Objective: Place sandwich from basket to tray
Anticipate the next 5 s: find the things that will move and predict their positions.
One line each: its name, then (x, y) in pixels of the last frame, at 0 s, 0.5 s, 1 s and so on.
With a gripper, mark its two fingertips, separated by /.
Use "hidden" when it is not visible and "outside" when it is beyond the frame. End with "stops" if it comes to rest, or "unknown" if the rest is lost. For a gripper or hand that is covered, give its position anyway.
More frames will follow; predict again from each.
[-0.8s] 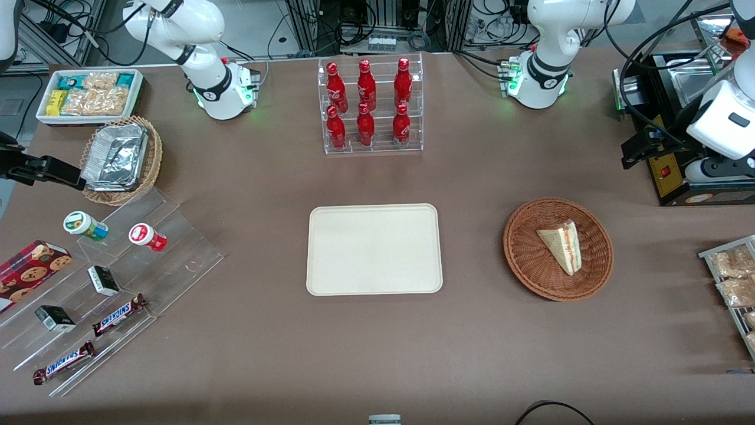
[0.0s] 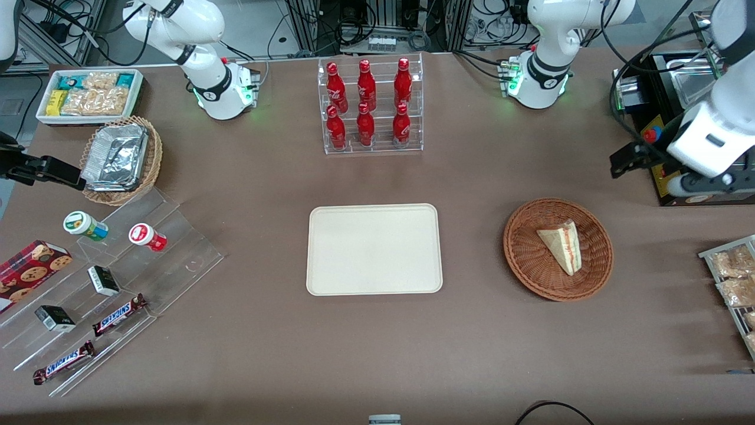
triangular sandwich: (563, 246) (563, 246) (563, 246) (563, 246) (563, 247) (566, 248) (551, 252) (510, 257) (447, 261) (418, 259) (414, 256)
gripper: (614, 174)/(662, 171) (585, 210)/(624, 202) (566, 223)/(599, 212) (555, 231)/(584, 219) (556, 238)/(580, 226) (562, 236)/(572, 231) (566, 239)/(572, 237) (511, 240)/(518, 239) (442, 241)/(449, 240) (414, 241)/(421, 240) (413, 242)/(419, 242)

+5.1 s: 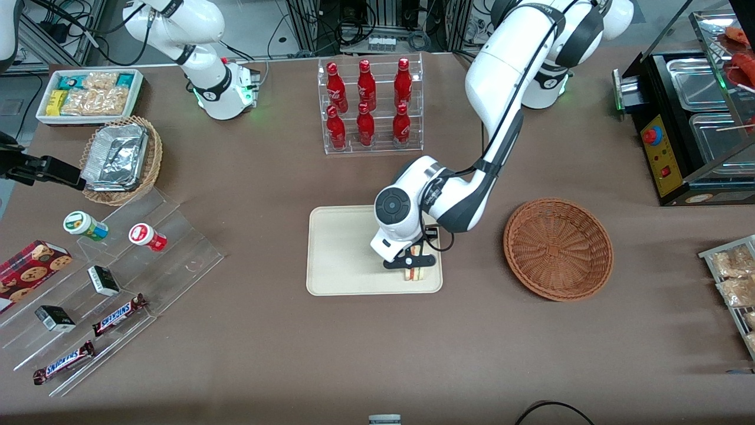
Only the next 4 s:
gripper: (413, 242)/(419, 242) (405, 245)/(421, 243) (394, 248)/(425, 243) (393, 250)/(426, 245) (415, 260)/(451, 253) (484, 274)/(523, 265) (549, 258)/(590, 250) (579, 218)/(623, 208) (610, 170)/(658, 163)

